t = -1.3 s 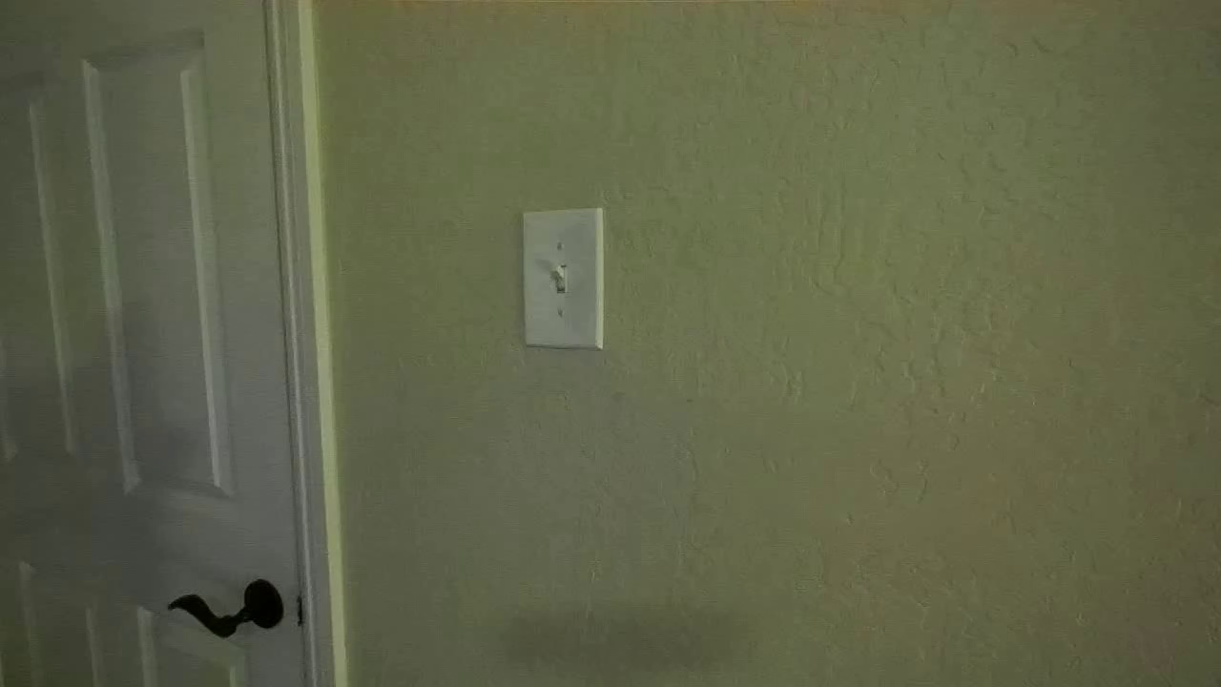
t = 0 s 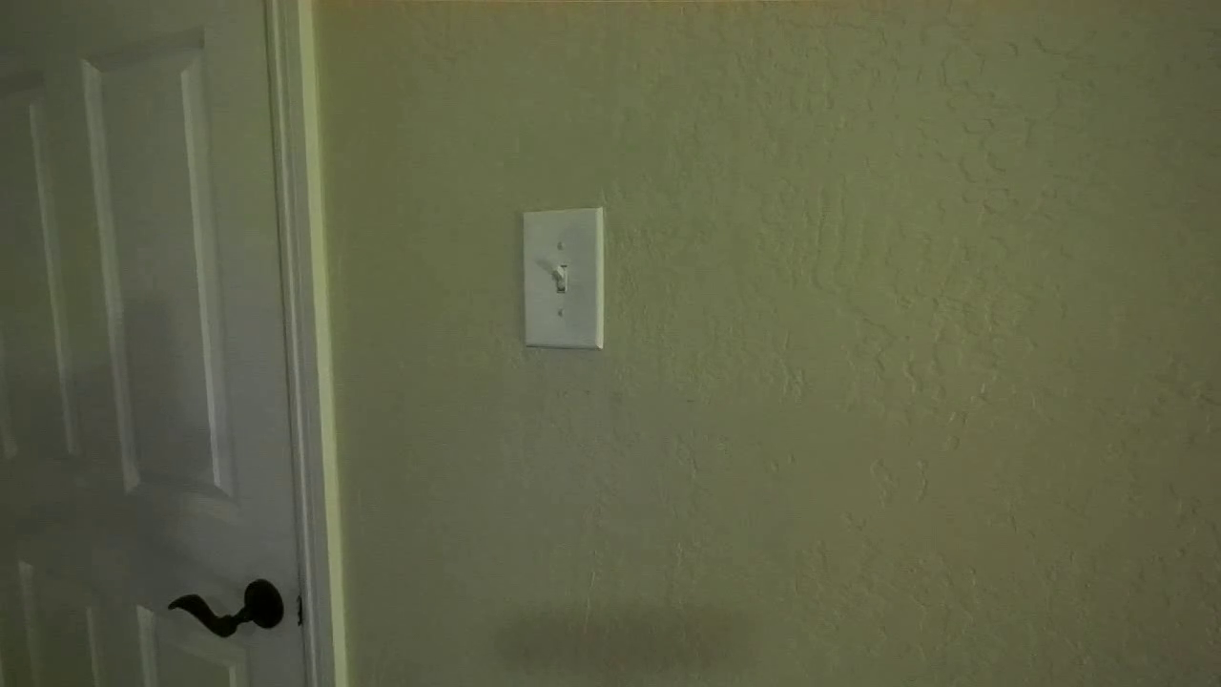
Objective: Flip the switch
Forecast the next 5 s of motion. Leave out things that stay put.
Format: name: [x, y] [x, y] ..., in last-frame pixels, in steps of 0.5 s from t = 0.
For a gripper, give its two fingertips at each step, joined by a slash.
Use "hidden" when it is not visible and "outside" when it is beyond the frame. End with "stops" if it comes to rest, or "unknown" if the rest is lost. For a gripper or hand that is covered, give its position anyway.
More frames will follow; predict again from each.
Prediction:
gripper: outside outside outside outside [134, 573]/[101, 542] [309, 535]/[235, 515] [309, 536]/[234, 517] [416, 445]/[346, 430] [491, 355]/[448, 348] [517, 282]/[509, 282] [532, 238]/[526, 238]

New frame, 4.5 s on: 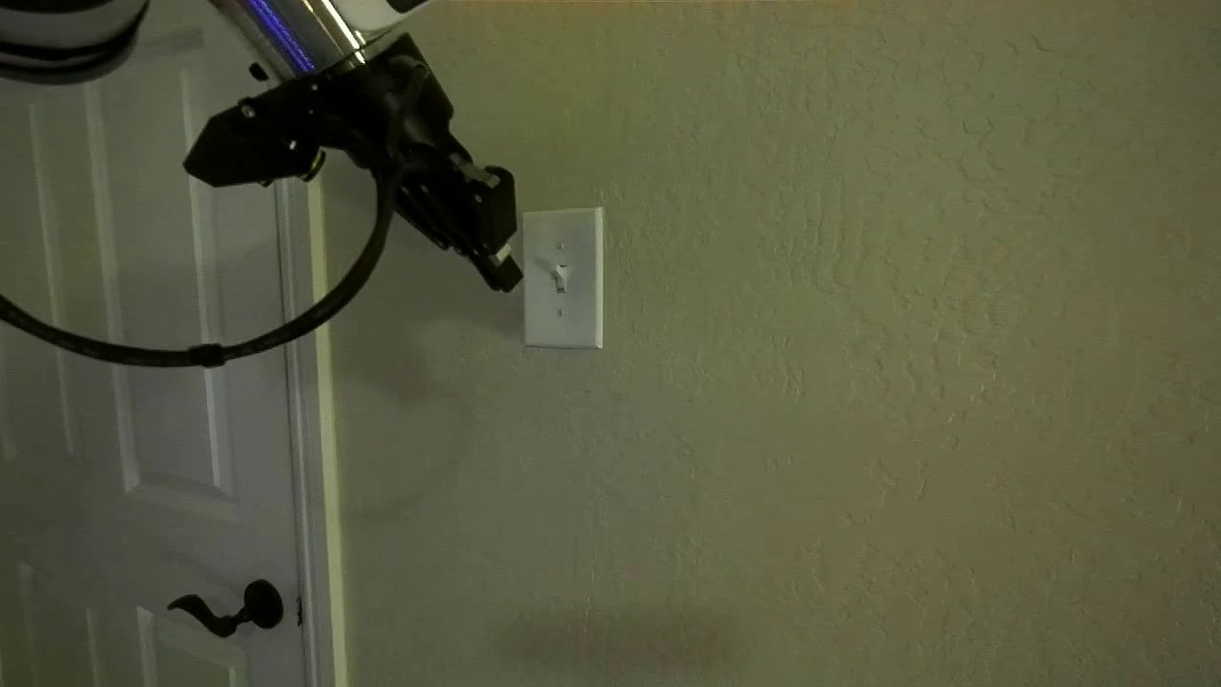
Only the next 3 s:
gripper: [516, 287]/[505, 286] [532, 239]/[526, 239] [534, 242]/[529, 242] [560, 269]/[555, 268] [560, 298]/[555, 297] [569, 390]/[564, 389] [464, 502]/[458, 501]

